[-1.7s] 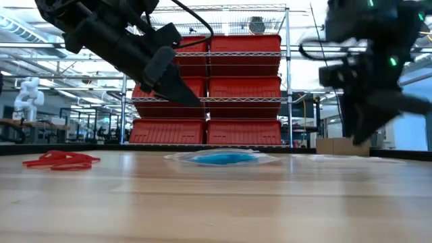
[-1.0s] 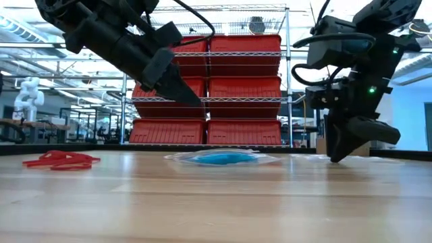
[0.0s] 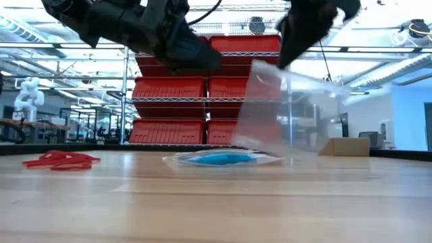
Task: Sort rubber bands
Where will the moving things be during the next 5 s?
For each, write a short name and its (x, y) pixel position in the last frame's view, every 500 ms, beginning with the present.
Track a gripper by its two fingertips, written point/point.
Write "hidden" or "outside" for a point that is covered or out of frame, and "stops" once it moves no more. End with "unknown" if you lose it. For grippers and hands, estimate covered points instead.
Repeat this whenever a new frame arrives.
empty clear zip bag: (285, 110) (280, 105) (275, 100) (274, 99) (274, 99) (274, 99) (273, 99) (269, 97) (268, 94) (264, 90) (262, 88)
robot's left gripper: (220, 67)/(220, 59) (239, 50)/(241, 41) (248, 57)/(249, 52) (249, 52)/(249, 52) (248, 57)/(248, 57) (248, 55)/(248, 55) (249, 54)/(249, 54) (245, 49)/(245, 49) (243, 46)/(243, 46) (240, 41)/(240, 41) (238, 36)/(238, 36)
robot's right gripper: (280, 70)/(280, 70) (270, 52)/(270, 52) (270, 52)/(270, 52) (269, 49)/(268, 49) (256, 43)/(257, 47) (251, 44)/(251, 48) (252, 50)/(252, 51) (276, 62)/(276, 62) (306, 71)/(306, 71) (328, 74)/(328, 74) (327, 53)/(326, 56)

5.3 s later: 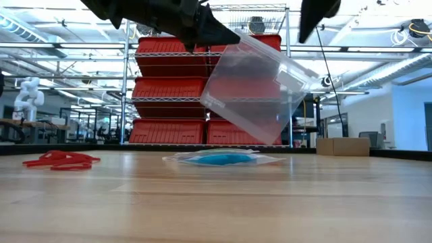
empty clear zip bag: (259, 86) (258, 88) (257, 89) (253, 91) (248, 92) (248, 92) (248, 93) (249, 93) (250, 94) (251, 94) (254, 93)
robot's right gripper: (302, 38)/(301, 43) (269, 42)/(269, 42) (266, 47)/(266, 47) (267, 59)/(267, 59) (267, 57)/(267, 57) (267, 58)/(267, 58) (269, 58)/(269, 58) (269, 55)/(269, 55) (267, 53)/(267, 53) (264, 52)/(264, 52) (257, 56)/(257, 56)

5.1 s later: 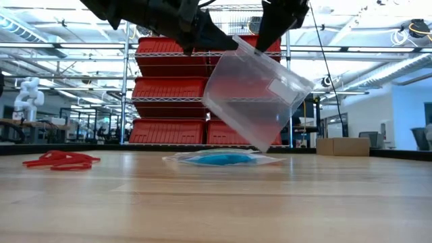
empty clear zip bag: (255, 92) (242, 91) (236, 90) (223, 92) (228, 93) (218, 84) (209, 78) (211, 72) (208, 70) (203, 65) (207, 75)
robot's left gripper: (235, 47)/(235, 47) (235, 45)/(235, 45) (234, 45)/(234, 45) (227, 55)/(227, 55) (225, 49)/(225, 49) (227, 41)/(227, 41) (217, 36)/(217, 36) (215, 33)/(215, 33) (215, 30)/(215, 30) (217, 25)/(217, 25) (217, 29)/(217, 29)
robot's right gripper: (257, 54)/(257, 54) (256, 71)/(256, 71) (239, 77)/(240, 78) (235, 65)/(241, 70) (228, 78)/(228, 79) (222, 73)/(224, 75) (216, 60)/(221, 68) (212, 50)/(212, 50) (215, 52)/(215, 52) (212, 55)/(218, 63) (210, 53)/(213, 60)

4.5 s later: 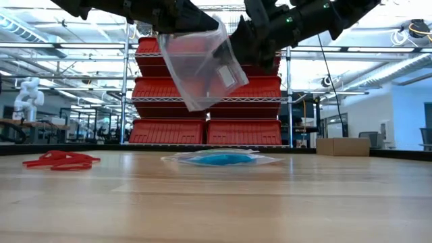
empty clear zip bag: (203, 65) (207, 75) (212, 85) (186, 72) (169, 65) (165, 66) (163, 66) stops
red rubber band: (66, 157) (66, 157) (66, 157) (66, 157) (66, 157) (66, 157) (67, 156) (65, 123) (83, 74) (100, 116) (109, 143)
red rubber band: (64, 159) (64, 159) (64, 159) (64, 159) (64, 159) (64, 159) (65, 158) (64, 138) (88, 122) (95, 141) (99, 153)
red rubber band: (69, 158) (69, 158) (69, 158) (69, 158) (69, 158) (69, 158) (70, 157) (70, 131) (84, 96) (95, 124) (101, 143)
red rubber band: (51, 163) (51, 163) (51, 163) (51, 163) (51, 163) (52, 163) (53, 163) (62, 153) (62, 161) stops
red rubber band: (71, 165) (71, 165) (71, 165) (71, 165) (71, 165) (71, 164) (72, 163) (78, 158) (99, 162) stops
robot's left gripper: (217, 25)/(217, 25) (217, 29)/(217, 29) (196, 41)/(196, 41) (168, 37)/(168, 37) (151, 21)/(151, 21) (147, 24)/(147, 24) (145, 25)/(145, 25) (145, 26)/(145, 26) stops
robot's right gripper: (212, 55)/(218, 63) (210, 53)/(213, 60) (223, 27)/(227, 39) (213, 44)/(216, 56) (125, 98)/(135, 103) (62, 142)/(73, 138) (72, 156)/(72, 156) (70, 103)/(70, 103) (88, 59)/(88, 59) (108, 83)/(108, 83) (108, 110)/(113, 111)

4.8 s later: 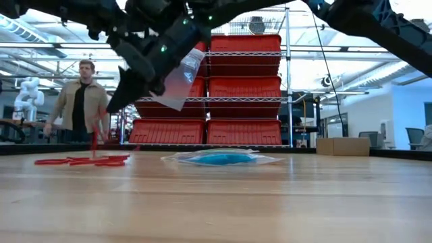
red rubber band: (110, 140) (107, 147) (104, 153) (102, 156) (105, 148) (123, 109) (125, 126) (129, 159) (130, 159) (130, 159) (131, 154)
red rubber band: (99, 153) (99, 155) (99, 157) (98, 158) (99, 153) (108, 133) (100, 144) (87, 162) (86, 163) (86, 163) (86, 159)
red rubber band: (101, 140) (101, 147) (101, 153) (101, 157) (103, 150) (117, 120) (117, 133) (114, 158) (115, 158) (116, 158) (117, 153)
robot's right gripper: (108, 111)/(110, 111) (122, 118)/(128, 119) (118, 142)/(122, 141) (123, 159)/(125, 158) (124, 138)/(124, 138) (131, 83)/(131, 83) (123, 70)/(123, 71) (142, 97)/(144, 101) (124, 132)/(127, 135) (129, 156)/(134, 156) (131, 157)/(132, 157)

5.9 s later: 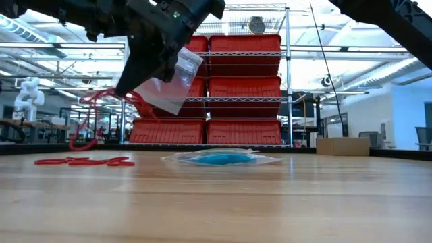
empty clear zip bag: (159, 72) (159, 72) (159, 72) (159, 73) (155, 81) (155, 81) (155, 81) (157, 82) (161, 82) (165, 77) (167, 73)
red rubber band: (126, 104) (126, 120) (121, 164) (121, 164) (128, 160) (136, 135) (132, 87) (150, 35) (172, 2) (181, 3) (183, 5)
red rubber band: (86, 123) (86, 139) (68, 173) (68, 173) (68, 173) (73, 173) (86, 173) stops
red rubber band: (108, 107) (89, 119) (64, 167) (64, 167) (68, 166) (95, 163) (142, 165) stops
robot's left gripper: (143, 32)/(143, 32) (143, 32)/(143, 32) (143, 33)/(143, 33) (143, 33)/(143, 33) (142, 40)/(142, 40) (141, 41)/(141, 41) (141, 42)/(141, 42) (144, 39)/(144, 39) (146, 39)/(146, 39) (147, 33)/(147, 33) (148, 31)/(148, 31)
robot's right gripper: (119, 93)/(119, 93) (114, 97)/(115, 98) (149, 108)/(149, 117) (144, 164)/(148, 164) (153, 173)/(154, 173) (151, 124)/(151, 125) (150, 54)/(150, 54) outside outside outside outside

